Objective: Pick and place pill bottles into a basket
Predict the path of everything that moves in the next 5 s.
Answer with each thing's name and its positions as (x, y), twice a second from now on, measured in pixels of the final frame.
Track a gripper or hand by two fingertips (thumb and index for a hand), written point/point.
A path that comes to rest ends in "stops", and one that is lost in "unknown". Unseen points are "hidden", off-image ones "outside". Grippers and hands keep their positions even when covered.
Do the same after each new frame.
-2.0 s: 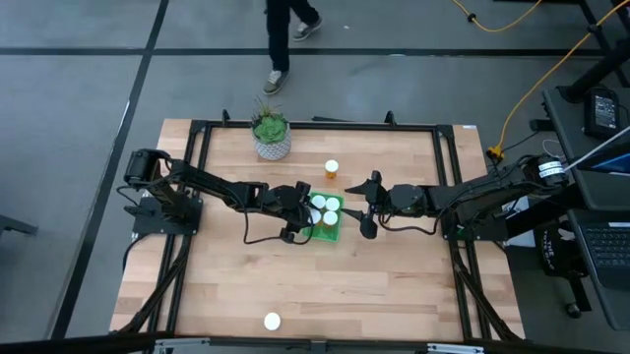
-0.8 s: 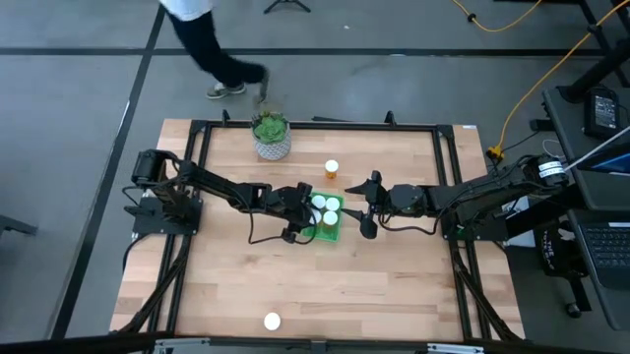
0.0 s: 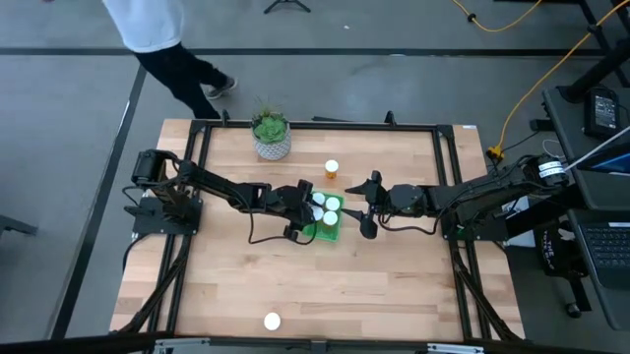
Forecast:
human hand: outside outside outside outside outside (92, 45)/(86, 52) (89, 64)/(81, 69) (54, 86)/(43, 89) (30, 72)/(18, 76) outside outside
robot's left gripper: (322, 208)/(318, 221) (322, 207)/(318, 221) (321, 207)/(317, 222) (321, 206)/(318, 220) (322, 209)/(318, 224) (321, 212)/(317, 227) (306, 202)/(302, 218) (273, 205)/(272, 212) (265, 205)/(265, 205) (264, 198)/(264, 198) (264, 198)/(264, 198)
robot's right gripper: (341, 210)/(345, 192) (341, 210)/(345, 192) (341, 210)/(345, 192) (341, 210)/(345, 192) (341, 210)/(345, 192) (341, 210)/(345, 192) (342, 211)/(346, 193) (342, 210)/(346, 191) (347, 194)/(351, 177) (350, 180)/(356, 164) (336, 181)/(340, 167)

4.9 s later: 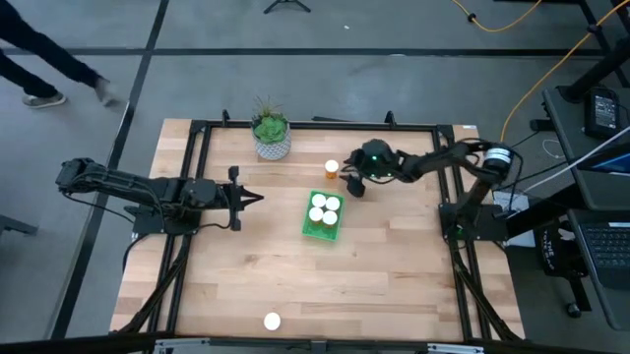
orange pill bottle with white cap: (332, 169) (330, 169) (330, 169) (330, 170) (329, 171) (330, 169) (332, 165) (332, 184) (331, 215) (332, 227) (330, 228)
robot's right gripper: (339, 177)/(344, 163) (330, 177)/(334, 163) (327, 175)/(331, 161) (327, 175)/(330, 163) (328, 175)/(330, 163) (327, 176)/(329, 165) (330, 171)/(331, 158) (332, 189)/(331, 175) (333, 227)/(329, 212) (334, 235)/(331, 219) (332, 238)/(329, 222)

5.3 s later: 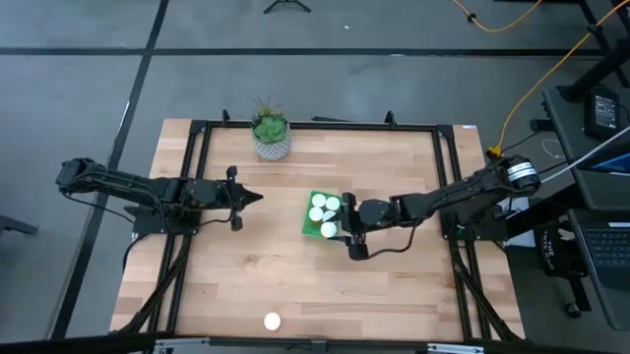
human hand: outside outside outside outside outside outside outside outside outside (212, 3)/(207, 9) (263, 4)/(258, 9)
robot's right gripper: (329, 238)/(327, 223) (328, 238)/(326, 223) (329, 239)/(327, 224) (327, 238)/(325, 223) (327, 239)/(326, 224) (327, 239)/(325, 225) (328, 240)/(326, 225) (329, 241)/(327, 224) (333, 241)/(330, 222) (332, 239)/(330, 220) (342, 214)/(341, 206)

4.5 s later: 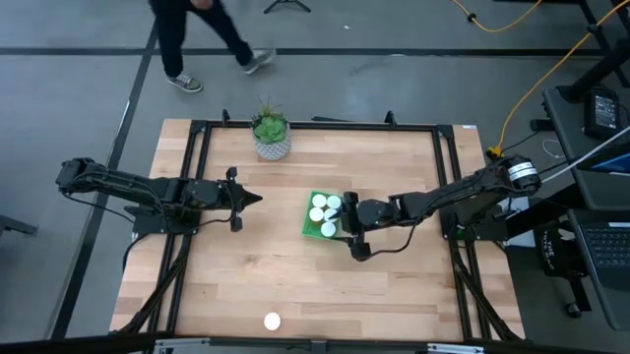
human hand: (212, 3)/(207, 9) (263, 4)/(258, 9) (318, 7)/(310, 11) (377, 11)/(360, 13) (438, 32)/(425, 36) (498, 54)/(491, 59) (534, 67)/(530, 73) outside outside outside outside
robot's left gripper: (262, 199)/(262, 199) (263, 198)/(263, 199) (262, 218)/(262, 218) (263, 220)/(260, 227) (266, 214)/(260, 232) (269, 202)/(265, 222) (267, 215)/(259, 234) (267, 216)/(260, 234) (268, 251)/(260, 269) (266, 292)/(258, 312) (271, 311)/(263, 332)
robot's right gripper: (332, 239)/(330, 220) (342, 214)/(341, 206) (351, 211)/(351, 211) (351, 212)/(351, 211) (351, 212)/(351, 211) (351, 212)/(351, 211) (351, 212)/(351, 211) (351, 212)/(351, 211) (351, 212)/(351, 211) (351, 213)/(351, 212) (353, 226)/(353, 224)

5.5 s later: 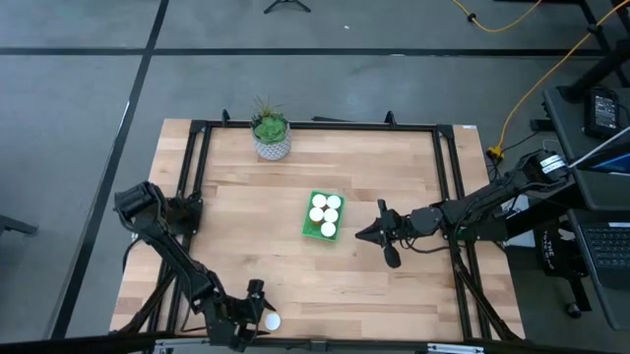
orange pill bottle with white cap: (272, 321) (274, 319) (274, 319) (274, 319) (274, 319) (274, 319) (270, 315) (282, 285) (292, 265) (300, 249) (309, 233)
robot's left gripper: (275, 312)/(270, 333) (279, 307)/(275, 328) (282, 308)/(277, 329) (283, 312)/(277, 333) (282, 312)/(276, 332) (282, 314)/(277, 329) (279, 313)/(273, 329) (289, 280)/(284, 296) (309, 245)/(305, 260) (315, 229)/(310, 244) (317, 226)/(313, 240)

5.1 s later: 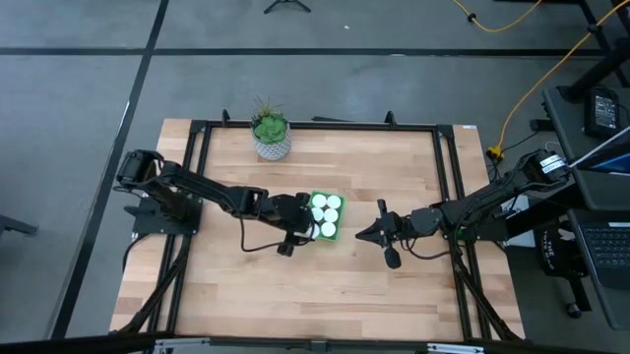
robot's left gripper: (319, 226)/(314, 240) (320, 223)/(315, 237) (320, 223)/(315, 237) (321, 222)/(317, 235) (321, 221)/(317, 234) (322, 222)/(318, 235) (322, 221)/(319, 234) (322, 216)/(320, 231) (322, 215)/(319, 231) (304, 212)/(301, 226) (266, 217)/(266, 217)
robot's right gripper: (356, 238)/(356, 237) (356, 238)/(356, 237) (356, 238)/(356, 237) (356, 238)/(356, 237) (353, 241)/(353, 240) (351, 242)/(351, 240) (351, 242)/(351, 240) (351, 242)/(351, 240) (351, 242)/(351, 240) (350, 238)/(349, 236) (354, 225)/(354, 225)

